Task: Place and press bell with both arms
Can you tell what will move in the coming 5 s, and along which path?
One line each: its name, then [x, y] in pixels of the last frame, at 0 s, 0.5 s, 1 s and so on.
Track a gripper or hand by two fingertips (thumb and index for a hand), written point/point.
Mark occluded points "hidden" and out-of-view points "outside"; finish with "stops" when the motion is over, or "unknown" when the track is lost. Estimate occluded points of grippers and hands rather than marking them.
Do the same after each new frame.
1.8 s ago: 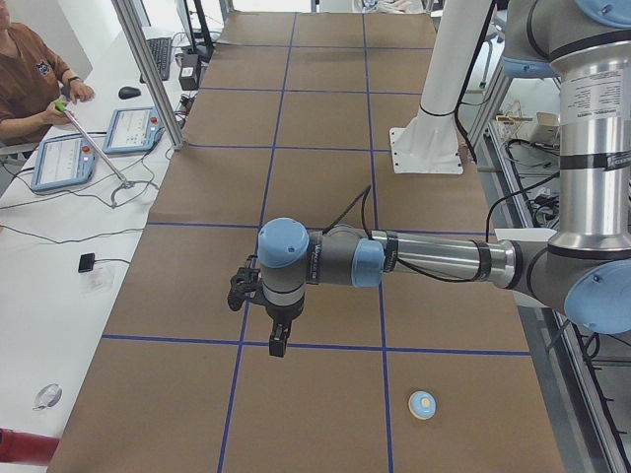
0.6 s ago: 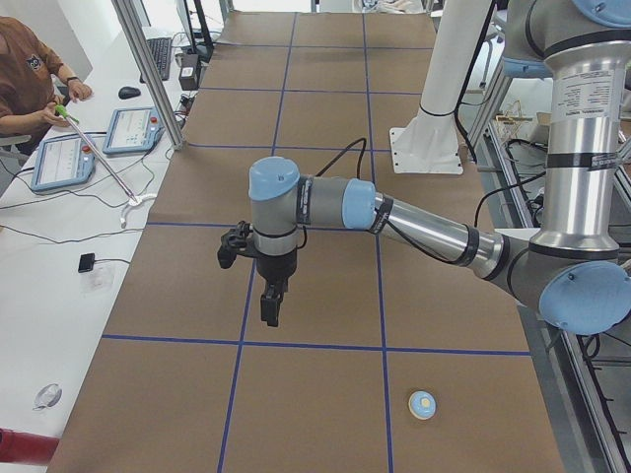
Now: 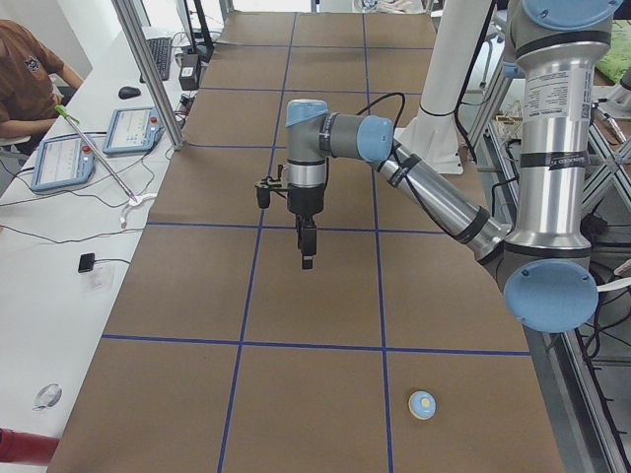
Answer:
hand on the right: [75, 91]/[82, 92] [78, 88]/[85, 88] [80, 85]/[88, 84] [82, 81]/[90, 79] [85, 78]/[92, 74] [85, 78]/[93, 73] [81, 84]/[89, 80] [68, 95]/[76, 94] [60, 102]/[67, 104] stops
robot's left gripper: [306, 270]/[303, 251] [347, 260]/[327, 250] [386, 287]/[356, 286] [402, 317]/[367, 320] [415, 346]/[380, 350] [421, 366]/[386, 369] [426, 381]/[391, 383] [428, 388]/[394, 390] [430, 389]/[396, 391] [434, 395]/[400, 398] [437, 403]/[402, 406]

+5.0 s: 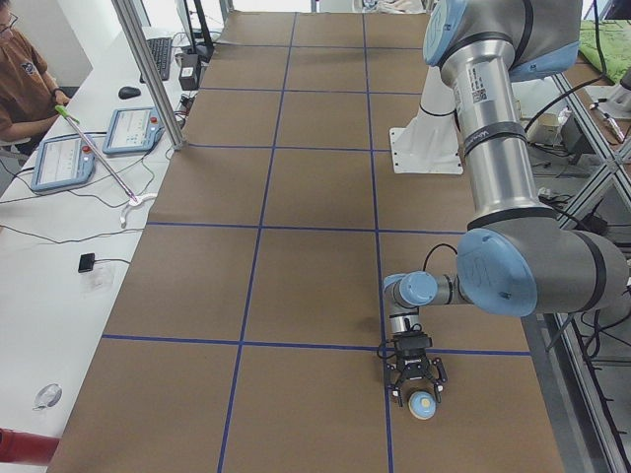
blue and white bell: [422, 405] [422, 405] [423, 405] [424, 384] [425, 355] [403, 321] [351, 283] [312, 234] [288, 177] [278, 152] [274, 137]
robot's left gripper: [436, 402]/[402, 406] [438, 407]/[403, 411] [437, 410]/[410, 413] [440, 401]/[416, 403] [444, 367]/[419, 368] [429, 334]/[405, 335] [360, 292]/[340, 288] [307, 240]/[294, 233] [282, 184]/[277, 173] [273, 154]/[275, 142] [268, 145]/[272, 133]

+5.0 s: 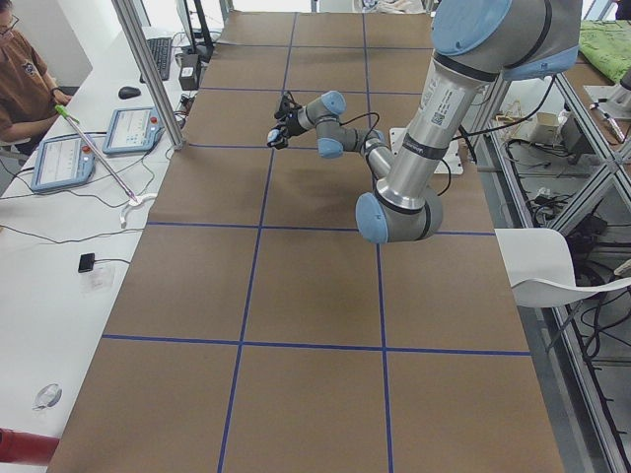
blue and white bell: [274, 137] [274, 140] [276, 141] [277, 140] [280, 142] [284, 145] stops
robot's left gripper: [269, 145]/[273, 133] [267, 148]/[271, 137] [272, 147]/[275, 136] [272, 147]/[276, 136] [274, 147]/[278, 133] [270, 130]/[275, 114] [247, 135]/[252, 118] [232, 168]/[237, 150] [222, 210]/[230, 190] [222, 258]/[233, 235] [231, 284]/[244, 260]
robot's right gripper: [315, 0]/outside [315, 0]/outside [315, 1]/outside [315, 1]/outside [315, 1]/outside [314, 0]/outside [313, 1]/outside [302, 13]/[300, 6] [285, 46]/[284, 38] [282, 75]/[282, 66] [277, 104]/[279, 93]

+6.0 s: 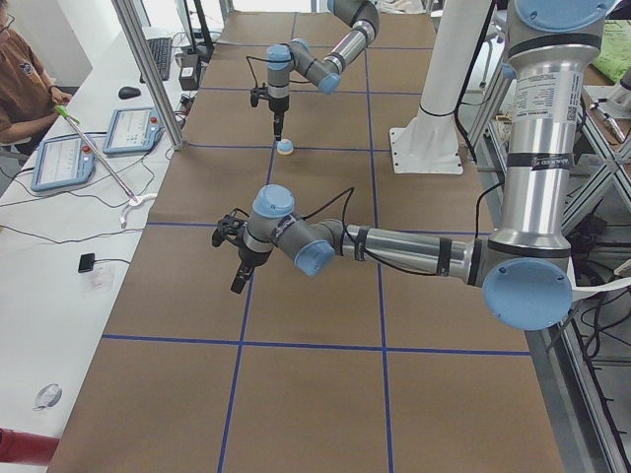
hand on the right: [58, 102]/[67, 103] [58, 102]/[67, 103] [58, 102]/[67, 103] [58, 102]/[67, 103] [58, 102]/[67, 103] [58, 102]/[67, 103] [58, 102]/[67, 103] [58, 102]/[67, 103] [66, 94]/[74, 93] [74, 85]/[83, 83] [82, 76]/[91, 72]
robot's left gripper: [237, 290]/[250, 266] [237, 291]/[250, 266] [237, 291]/[250, 267] [237, 291]/[250, 267] [237, 292]/[250, 267] [238, 292]/[251, 267] [246, 306]/[259, 279] [260, 347]/[274, 315] [278, 364]/[291, 329] [284, 367]/[296, 331] [293, 364]/[303, 328]
robot's right gripper: [277, 139]/[278, 126] [280, 139]/[280, 136] [281, 138]/[281, 138] [283, 140]/[283, 140] [282, 140]/[282, 140] [279, 126]/[279, 126] [281, 82]/[282, 74] [289, 33]/[286, 24] [312, 11]/[307, 2] [325, 12]/[322, 4] [328, 12]/[326, 4]

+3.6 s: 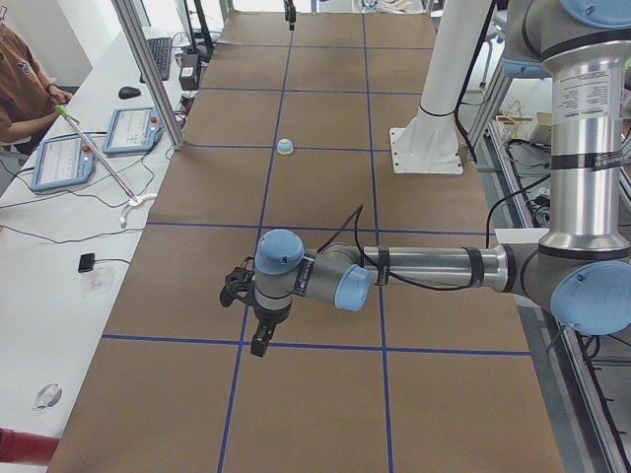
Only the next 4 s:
hand on the right: [58, 102]/[67, 102] [66, 93]/[75, 92] [75, 84]/[83, 82] [83, 75]/[92, 71] [79, 84]/[87, 82] [77, 87]/[84, 86] stops
robot's left gripper: [262, 350]/[276, 318] [280, 365]/[293, 330] [285, 368]/[297, 332] [293, 364]/[303, 327] stops
robot's right gripper: [291, 29]/[287, 20] [314, 10]/[310, 2] [325, 12]/[323, 4] [328, 12]/[326, 4] stops

